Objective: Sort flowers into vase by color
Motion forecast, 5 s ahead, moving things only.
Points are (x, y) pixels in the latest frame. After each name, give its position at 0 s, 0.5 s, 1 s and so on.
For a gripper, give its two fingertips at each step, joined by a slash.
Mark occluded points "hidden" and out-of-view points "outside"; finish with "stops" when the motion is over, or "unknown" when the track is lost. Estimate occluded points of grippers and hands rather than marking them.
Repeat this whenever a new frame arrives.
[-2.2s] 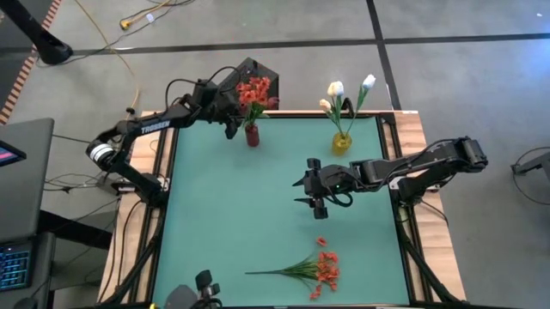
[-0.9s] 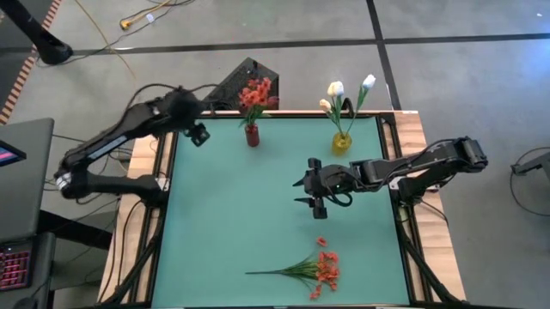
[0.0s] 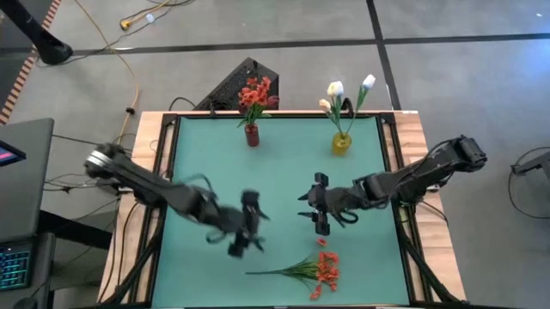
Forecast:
red flower bunch: (309, 270) (309, 270) (309, 270) (306, 246) (303, 196) (272, 157) (254, 144) (258, 141) stops
robot's left gripper: (267, 217)/(263, 235) (281, 253)/(278, 271) (280, 261)/(279, 277) (278, 259)/(278, 259) (269, 194)/(269, 194) (253, 164)/(253, 164) (241, 160)/(241, 160) (249, 160)/(249, 160) (252, 155)/(252, 155) stops
robot's right gripper: (298, 214)/(298, 200) (302, 237)/(302, 223) (304, 244)/(306, 230) (303, 238)/(305, 224) (308, 218)/(313, 207) (297, 182)/(299, 173) (266, 174)/(266, 162) (252, 171)/(252, 153) (249, 165)/(249, 148) (248, 157)/(248, 152) (251, 156)/(251, 154)

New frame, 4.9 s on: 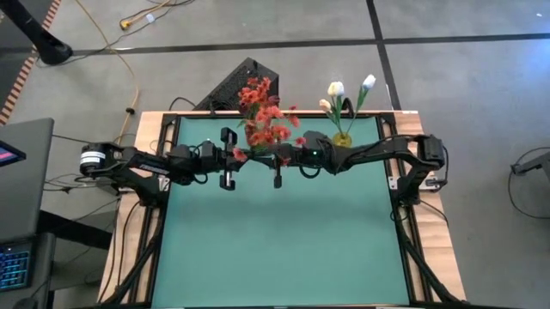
red flower bunch: (265, 136) (249, 148) (249, 149) (249, 150) (249, 149) (246, 142) (229, 135) (207, 103) (213, 94) (221, 94) (235, 98)
robot's left gripper: (253, 153)/(253, 154) (258, 152)/(258, 155) (263, 157)/(263, 166) (268, 151)/(269, 159) (265, 152)/(266, 157) (265, 153)/(265, 153) (250, 141)/(250, 141) (226, 116)/(226, 116) (234, 109)/(234, 109) (239, 111)/(239, 111) (249, 116)/(249, 116)
robot's right gripper: (249, 157)/(249, 155) (263, 156)/(263, 155) (264, 158)/(264, 157) (264, 158)/(264, 157) (265, 158)/(265, 156) (264, 158)/(264, 154) (266, 158)/(267, 146) (266, 151)/(269, 140) stops

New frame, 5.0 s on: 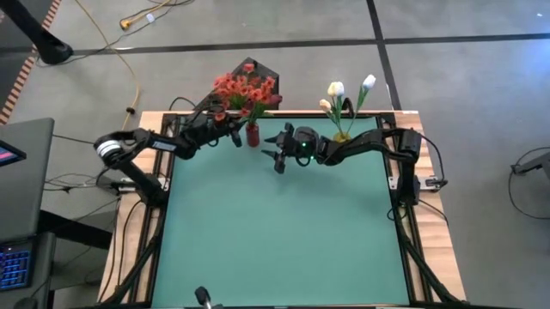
robot's left gripper: (249, 116)/(249, 116) (252, 122)/(253, 122) (252, 122)/(253, 123) (246, 118)/(250, 123) (240, 121)/(244, 126) (219, 125)/(224, 130) (235, 153)/(236, 160) (239, 185)/(238, 194) (229, 175)/(229, 183) (218, 165)/(219, 172) (214, 164)/(215, 171)
robot's right gripper: (262, 151)/(265, 141) (262, 150)/(265, 140) (262, 150)/(265, 140) (262, 150)/(265, 140) (262, 150)/(265, 140) (262, 151)/(265, 142) (273, 167)/(275, 157) (283, 198)/(283, 188) (294, 190)/(294, 190) (309, 185)/(309, 184) (323, 183)/(323, 182)

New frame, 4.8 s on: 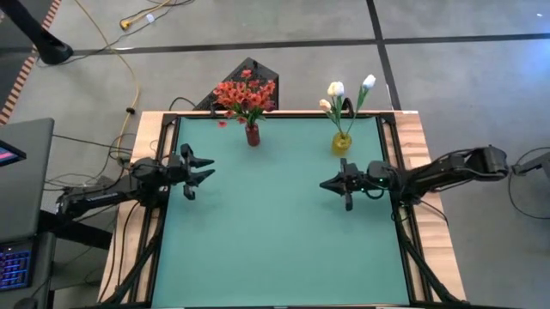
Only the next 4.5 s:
robot's right gripper: (319, 185)/(319, 184) (326, 182)/(326, 182) (331, 180)/(331, 179) (337, 178)/(337, 178) stops

